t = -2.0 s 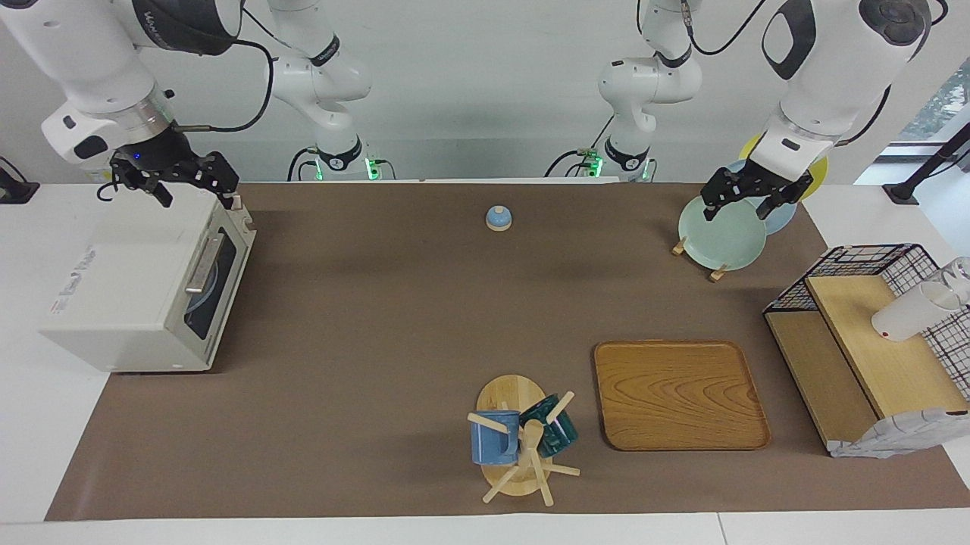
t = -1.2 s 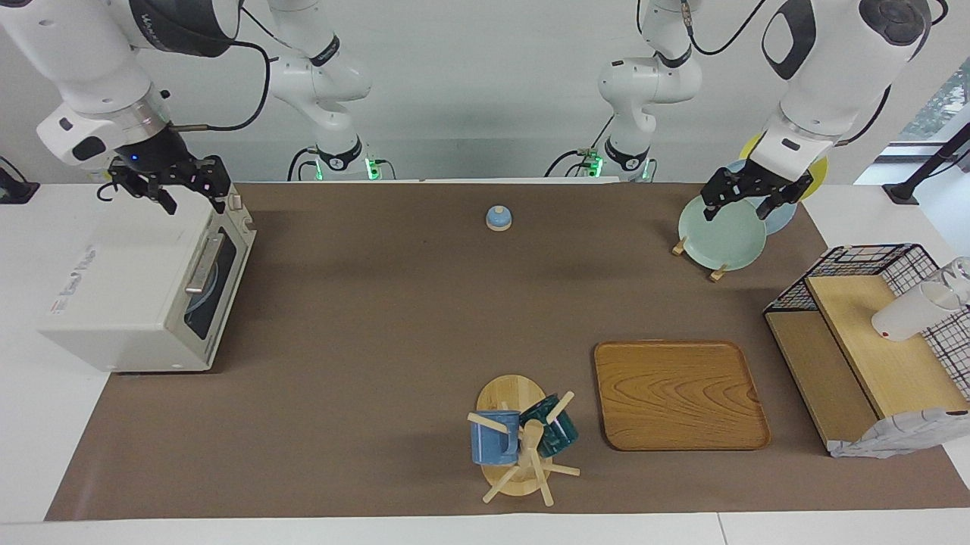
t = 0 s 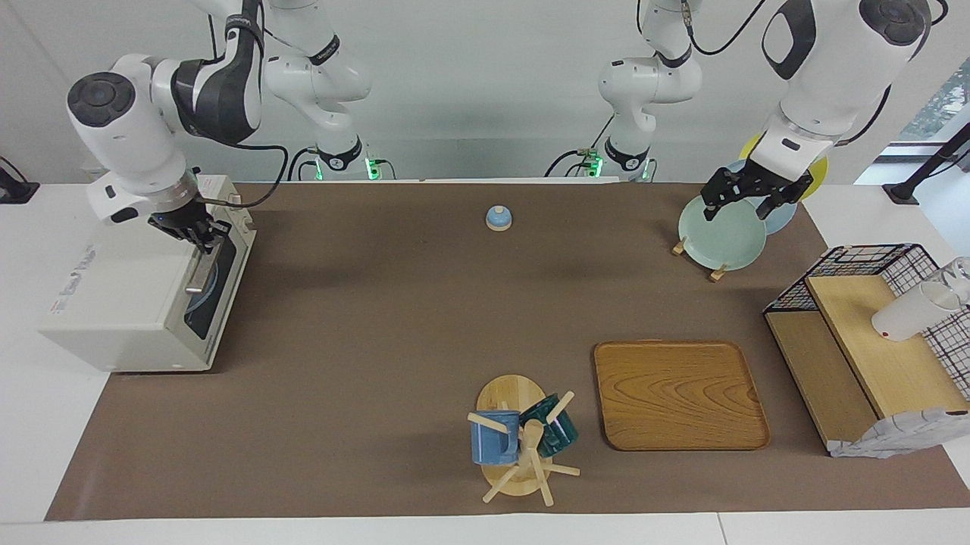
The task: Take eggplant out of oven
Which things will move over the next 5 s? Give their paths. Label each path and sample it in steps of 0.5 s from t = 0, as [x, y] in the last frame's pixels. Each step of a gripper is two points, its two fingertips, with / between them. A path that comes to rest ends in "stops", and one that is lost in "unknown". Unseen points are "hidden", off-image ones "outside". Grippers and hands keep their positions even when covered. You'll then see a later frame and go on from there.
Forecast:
toaster oven door: [217, 288] [217, 288] [222, 288] [243, 292] [258, 302] [263, 307] stops
light blue plate: [215, 288] [215, 288] [215, 288] [215, 288] [215, 288] [215, 288] [215, 288] [215, 288] [247, 288] [307, 289] [356, 281]
dark purple eggplant: hidden hidden hidden [199, 282] [204, 288] [216, 292] [217, 292] [217, 292] [247, 292] [306, 292] [352, 282]
robot's right gripper: [208, 249]/[209, 249] [205, 254]/[206, 254] [229, 261]/[230, 261] [288, 289]/[288, 289] [303, 303]/[303, 303] [300, 301]/[301, 301] [264, 289]/[284, 292] [262, 293]/[282, 295] [266, 290]/[268, 290] [346, 277]/[347, 277] [446, 273]/[447, 273]

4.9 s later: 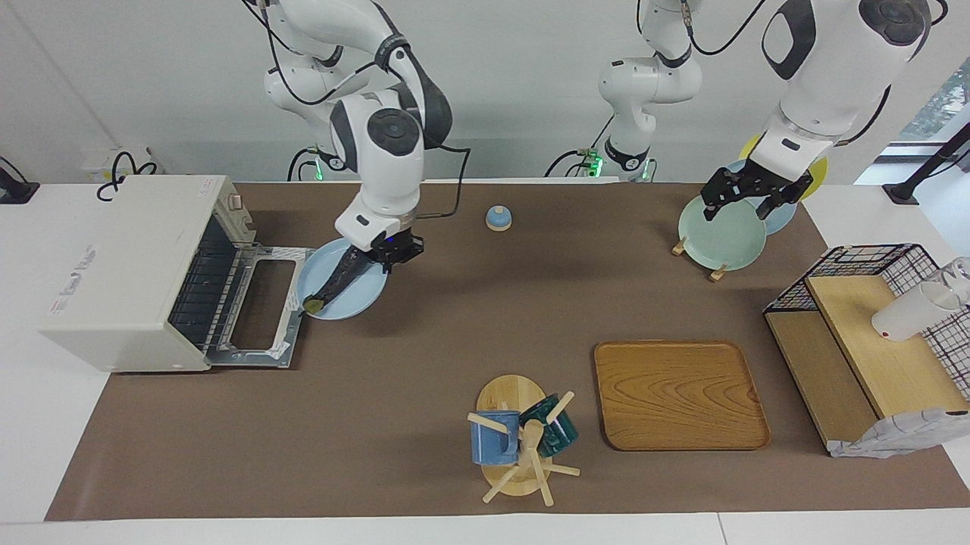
toaster oven door: [264, 307] [264, 307] [264, 307] [264, 307] [264, 307] [264, 307] [264, 307] [264, 307] [257, 302] [230, 289] [219, 288]
light blue plate: [341, 280] [476, 289] [495, 295] stops
dark purple eggplant: [336, 282] [472, 287] [492, 293] stops
robot's left gripper: [711, 217]/[760, 215] [711, 217]/[760, 215] [711, 217]/[760, 215] [711, 217]/[760, 215] [706, 217]/[756, 215] [627, 231]/[676, 237] [544, 265]/[587, 278] [502, 268]/[537, 286] [497, 277]/[530, 298] [498, 281]/[524, 297] [503, 286]/[520, 296]
robot's right gripper: [430, 271]/[431, 271] [518, 287]/[519, 287] [534, 297]/[535, 297] [523, 293]/[538, 296] [392, 283]/[392, 283] [330, 298]/[330, 298] [315, 303]/[316, 303] [309, 305]/[309, 305] [302, 298]/[302, 298] [244, 272]/[245, 272] [220, 257]/[220, 257]

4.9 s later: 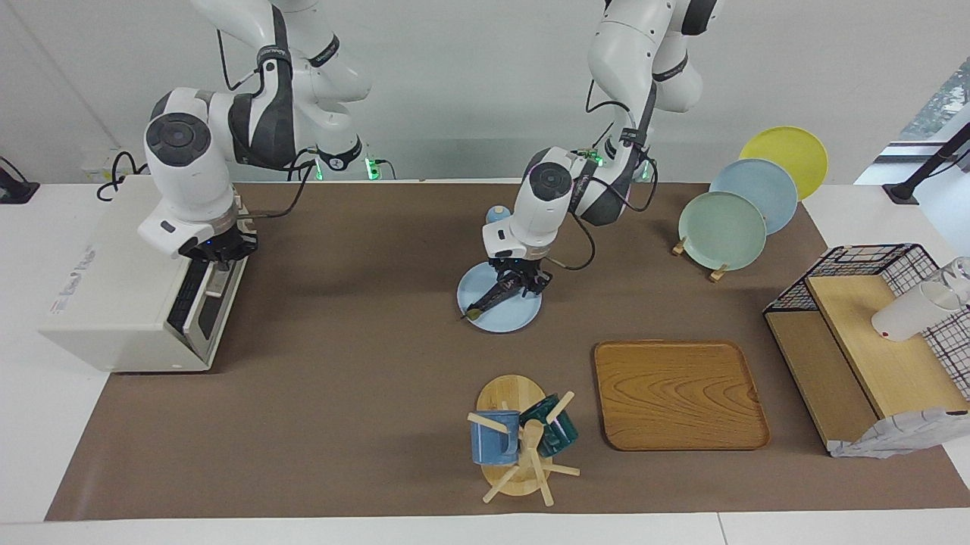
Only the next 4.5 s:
dark purple eggplant: [497, 292] [518, 302] [599, 323] [660, 365] [694, 393] stops
robot's left gripper: [501, 284]/[521, 296] [514, 290]/[530, 298] [588, 305]/[606, 309] [653, 347]/[670, 347] [681, 381]/[698, 379] [677, 381]/[708, 377] [724, 325]/[767, 319] [742, 242]/[788, 236] [711, 227]/[757, 223] [707, 211]/[755, 207]
robot's right gripper: [221, 261]/[221, 261] [206, 204]/[207, 204] [202, 202]/[231, 201] [187, 199]/[243, 196] [188, 200]/[243, 199] [184, 201]/[240, 201] [183, 207]/[238, 207] [172, 212]/[227, 212] [178, 211]/[233, 213] [183, 210]/[240, 210]

